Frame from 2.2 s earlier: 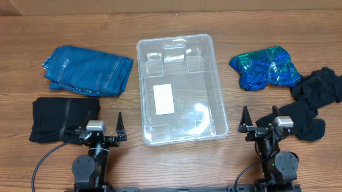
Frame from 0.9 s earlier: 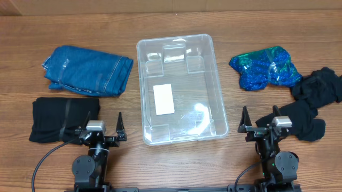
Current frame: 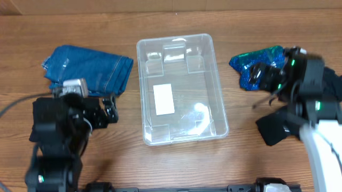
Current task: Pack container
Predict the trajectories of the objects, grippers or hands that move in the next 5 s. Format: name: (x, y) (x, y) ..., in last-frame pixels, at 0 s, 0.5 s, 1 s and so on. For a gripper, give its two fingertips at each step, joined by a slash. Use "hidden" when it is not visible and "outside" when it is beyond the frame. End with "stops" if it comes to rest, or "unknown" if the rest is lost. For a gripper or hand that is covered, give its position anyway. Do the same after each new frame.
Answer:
blue-green sequin garment: (265, 68) (265, 68) (263, 67) (227, 72) (183, 79) (178, 82) (174, 84) stops
rolled black garment: (292, 123) (292, 123) (292, 123) (292, 123) (292, 123) (292, 123) (292, 123) (292, 123) (285, 123) (249, 119) (214, 116)
robot's right gripper: (252, 67)/(278, 78) (266, 67)/(279, 85) (265, 65)/(274, 84) (274, 57)/(274, 58) (183, 81)/(184, 81) (173, 78)/(173, 78) (184, 73)/(206, 61) (303, 65)/(325, 86) (288, 114)/(293, 138) (277, 80)/(278, 81) (184, 112)/(185, 112)

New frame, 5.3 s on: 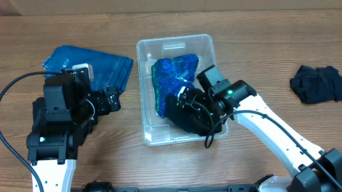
rolled black garment: (192, 114) (181, 118) stops
bunched black garment: (317, 84) (317, 84) (317, 84) (317, 84) (307, 84) (259, 83) (211, 81) (172, 77) (171, 62) (171, 66) (174, 77)
robot's right gripper: (193, 118)/(193, 117) (183, 128)/(184, 111) (191, 80)/(215, 63) (323, 76)/(335, 98) (321, 82)/(325, 93) (297, 37)/(298, 38) (174, 78)/(174, 78) (169, 61)/(170, 60) (180, 47)/(180, 48) (168, 55)/(180, 77) (165, 58)/(178, 80)

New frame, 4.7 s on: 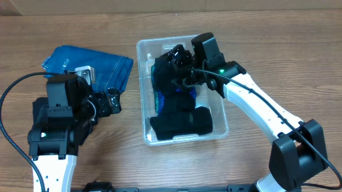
bunched black garment: (172, 74) (176, 78) (180, 82) (183, 78) stops
flat folded black garment: (65, 120) (65, 120) (65, 120) (65, 120) (65, 120) (67, 120) (87, 96) (141, 76) (186, 103) (195, 105) (193, 99)
robot's left gripper: (89, 98)/(118, 93) (89, 98)/(118, 93) (90, 98)/(119, 93) (86, 106)/(115, 98) (53, 151)/(66, 124) (67, 142)/(75, 121) (60, 111)/(61, 110) (169, 88)/(171, 89) (178, 99)/(179, 100) (189, 106)/(189, 107) (197, 80)/(198, 81)
robot's right gripper: (161, 58)/(173, 80) (171, 56)/(181, 61) (188, 86)/(190, 85) (195, 46)/(225, 40) (268, 41)/(296, 52) (267, 41)/(295, 52) (267, 42)/(295, 53) (266, 43)/(293, 54) (276, 45)/(304, 59) stops

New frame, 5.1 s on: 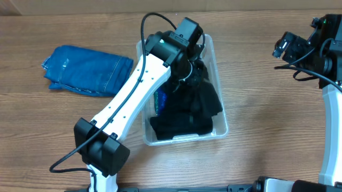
flat folded black garment: (192, 98) (188, 102) (185, 104) stops
folded blue jeans: (88, 71) (88, 71) (88, 71) (88, 71) (88, 71) (89, 71) (92, 68) (98, 63) (112, 64) (139, 75) (165, 85)
robot's left gripper: (196, 85)/(198, 85) (173, 109)/(195, 114) (187, 80)/(187, 80) (173, 107)/(173, 107) (103, 70)/(134, 65) (75, 102)/(90, 82) (83, 83)/(90, 70) (88, 69)/(89, 66) (160, 54)/(164, 55) (194, 64)/(198, 65) (162, 80)/(189, 82)

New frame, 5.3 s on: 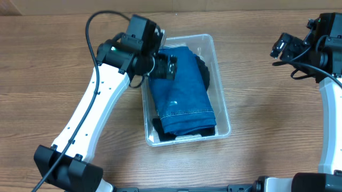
bunched black garment: (185, 78) (185, 78) (185, 78) (185, 78) (185, 78) (191, 82) stops
robot's left gripper: (149, 68)/(176, 70) (177, 70)/(177, 70) (176, 104)/(176, 104) (169, 57)/(181, 61) (175, 69)/(176, 69) (156, 59)/(181, 65) (88, 53)/(118, 48) (80, 80)/(112, 75) (83, 143)/(114, 137) stops
robot's right gripper: (274, 47)/(301, 61) (274, 47)/(301, 61) (274, 47)/(301, 61) (274, 47)/(301, 61) (274, 47)/(301, 61) (273, 47)/(301, 60) (261, 43)/(290, 50) (259, 69)/(288, 75) (257, 107)/(287, 112) (257, 109)/(287, 113) (254, 105)/(284, 104)

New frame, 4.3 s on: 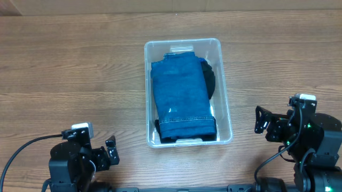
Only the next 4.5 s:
robot's left gripper: (83, 143)/(114, 138) (83, 143)/(114, 138) (84, 144)/(114, 138) (84, 144)/(114, 138) (84, 144)/(114, 138) (85, 133)/(115, 129) (83, 111)/(114, 110) (87, 114)/(116, 113) stops
robot's right gripper: (257, 108)/(287, 112) (260, 106)/(291, 108) (256, 103)/(285, 103) (256, 105)/(284, 108) stops

